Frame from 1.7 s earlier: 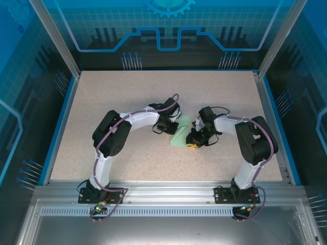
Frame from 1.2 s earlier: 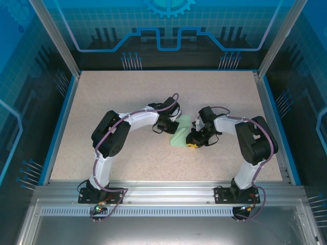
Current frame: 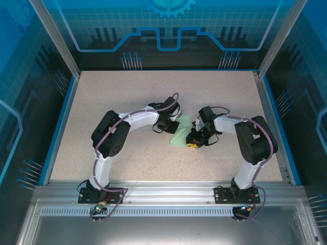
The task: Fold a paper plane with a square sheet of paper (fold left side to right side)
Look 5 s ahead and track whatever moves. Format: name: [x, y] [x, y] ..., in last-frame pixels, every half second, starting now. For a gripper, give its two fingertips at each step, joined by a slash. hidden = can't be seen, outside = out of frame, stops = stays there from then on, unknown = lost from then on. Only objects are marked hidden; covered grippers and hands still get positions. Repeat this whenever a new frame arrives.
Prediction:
robot's left gripper: [173, 131]/[173, 131] [173, 131]/[173, 132] [173, 132]/[173, 132] [173, 132]/[173, 132] [173, 131]/[174, 131] [170, 123]/[176, 125] [177, 138]/[183, 140] [176, 141]/[180, 142] [174, 143]/[178, 144] [165, 148]/[170, 149] [176, 136]/[180, 137]
robot's right gripper: [186, 145]/[188, 146] [184, 137]/[187, 138] [180, 128]/[182, 129] [181, 131]/[182, 132] stops

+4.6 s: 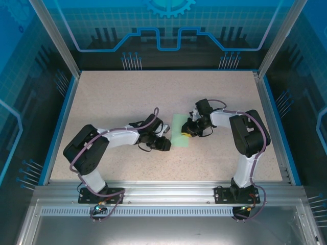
robot's left gripper: [165, 148]/[169, 148] [175, 138]/[179, 139] [173, 142]/[176, 142] [173, 143]/[175, 143] [173, 143]/[175, 143] [173, 142]/[175, 143] [181, 134]/[184, 134] [178, 141]/[181, 141] [168, 149]/[171, 149] [164, 139]/[171, 140] [174, 132]/[177, 132]
robot's right gripper: [182, 133]/[183, 134] [182, 133]/[183, 134] [182, 132]/[182, 132] [177, 138]/[177, 138] [179, 138]/[179, 138] [187, 133]/[187, 133] [187, 133]/[187, 133] [187, 133]/[187, 133] [187, 133]/[187, 133] [189, 120]/[201, 123] [192, 134]/[206, 138]

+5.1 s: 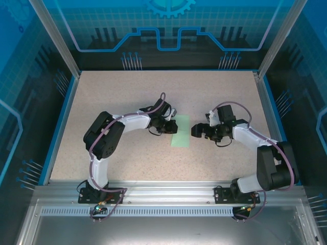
light green paper: [180, 131] [180, 130] [180, 129] [181, 116] [183, 87] [177, 92] [174, 102] [170, 116] [166, 130] stops
robot's left gripper: [175, 132]/[176, 132] [171, 130]/[172, 130] [171, 130]/[172, 130] [153, 119]/[168, 118] [162, 104]/[170, 104] [171, 103]/[172, 104] [167, 111]/[168, 111] [158, 126]/[159, 126] [163, 133]/[170, 135] [160, 122]/[174, 121] [145, 131]/[158, 125]
robot's right gripper: [192, 134]/[205, 137] [184, 129]/[194, 133] [178, 127]/[181, 129] [185, 113]/[185, 113] [187, 91]/[187, 91] [180, 95]/[180, 95] [189, 100]/[197, 101] [215, 127]/[233, 131] [217, 128]/[235, 133] [191, 125]/[206, 128] [164, 115]/[178, 118]

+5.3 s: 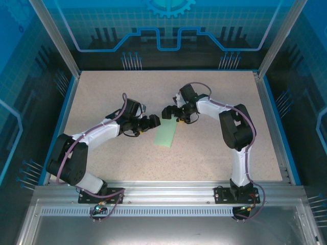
robot's left gripper: [147, 129]/[159, 124] [148, 132]/[159, 126] [152, 130]/[161, 125] [152, 131]/[161, 126] [151, 131]/[161, 126] [152, 131]/[161, 126] [154, 132]/[161, 128] [156, 132]/[162, 129] [157, 131]/[160, 129] [158, 130]/[159, 130] [160, 131]/[160, 131]
robot's right gripper: [163, 118]/[176, 121] [164, 120]/[177, 122] [168, 122]/[177, 122] [167, 119]/[177, 120] [164, 125]/[173, 126] [167, 127]/[174, 127] [167, 127]/[174, 127] [167, 127]/[174, 127] [167, 127]/[174, 127] [169, 125]/[180, 123] [167, 154]/[175, 143]

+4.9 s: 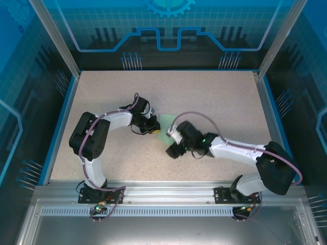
robot's left gripper: [160, 131]/[160, 130] [160, 130]/[160, 130] [160, 129]/[161, 128] [150, 123]/[157, 119] [168, 117]/[173, 115] [168, 123]/[173, 121] [168, 123]/[172, 122] [168, 123]/[173, 121] [173, 118]/[178, 116] [175, 123]/[179, 121] [175, 123]/[179, 121]
robot's right gripper: [169, 149]/[178, 139] [159, 148]/[165, 136] [159, 140]/[160, 138] [161, 141]/[161, 141] [161, 142]/[161, 142] [162, 141]/[162, 141] [165, 137]/[165, 137] [166, 135]/[166, 135] [166, 135]/[166, 135] [166, 137]/[166, 137] [170, 134]/[170, 134]

